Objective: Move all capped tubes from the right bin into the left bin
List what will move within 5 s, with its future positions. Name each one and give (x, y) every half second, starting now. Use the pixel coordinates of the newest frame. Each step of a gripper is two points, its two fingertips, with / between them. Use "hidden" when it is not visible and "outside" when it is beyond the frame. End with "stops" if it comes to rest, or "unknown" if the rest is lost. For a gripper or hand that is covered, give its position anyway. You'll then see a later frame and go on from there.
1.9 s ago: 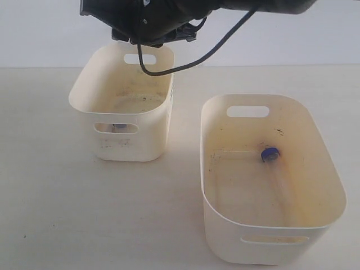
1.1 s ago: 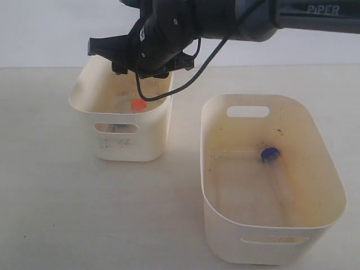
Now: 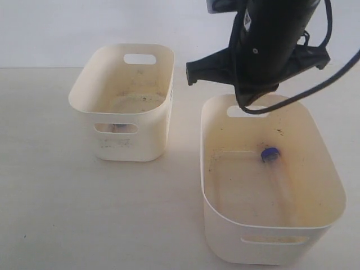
robot's right gripper: (234, 103)/(234, 103) (252, 144)/(252, 144) (244, 156)/(244, 156) (243, 161)/(244, 161) (246, 154)/(246, 154) (244, 161)/(245, 161) (233, 158)/(255, 159) (232, 157)/(258, 158) (229, 157)/(263, 158) (227, 158)/(273, 159) (235, 161)/(281, 159)

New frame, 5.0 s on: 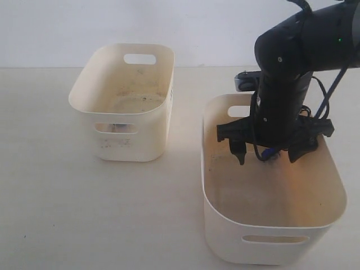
robot's right gripper: (235, 161)/(281, 159) (233, 150)/(280, 148) (223, 150)/(269, 153) (223, 154)/(269, 156) (227, 162)/(272, 162) (231, 162)/(275, 161) (234, 165)/(278, 163) (238, 170)/(282, 167) (228, 185)/(272, 181) (232, 162)/(276, 157) (236, 174)/(280, 169)

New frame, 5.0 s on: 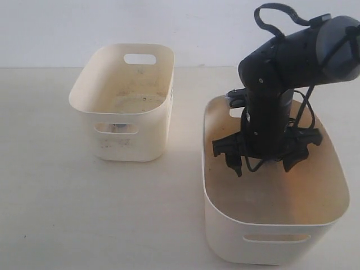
blue-capped clear tube: (277, 175) (277, 175) (277, 175) (275, 175) (272, 175) (264, 177) (258, 178) (259, 155) (230, 79) (177, 39) (124, 66)
robot's right gripper: (236, 174)/(280, 169) (238, 177)/(282, 173) (242, 186)/(286, 181) (231, 189)/(275, 182) (230, 189)/(273, 182) (237, 188)/(261, 184) (239, 187)/(257, 184) (241, 157)/(260, 155) (210, 73)/(230, 75) (153, 32)/(171, 41) (94, 60)/(123, 68)

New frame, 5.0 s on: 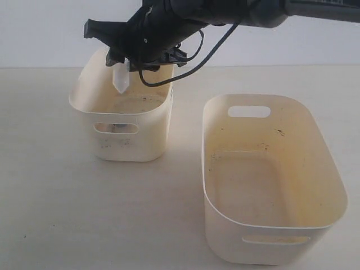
blue-capped clear tube: (124, 66) (145, 114) hidden (145, 114) stops
robot's right gripper: (94, 60)/(123, 68) (101, 73)/(121, 78) (151, 117)/(151, 117) (186, 137)/(186, 137) (241, 124)/(242, 124) outside outside outside outside stops

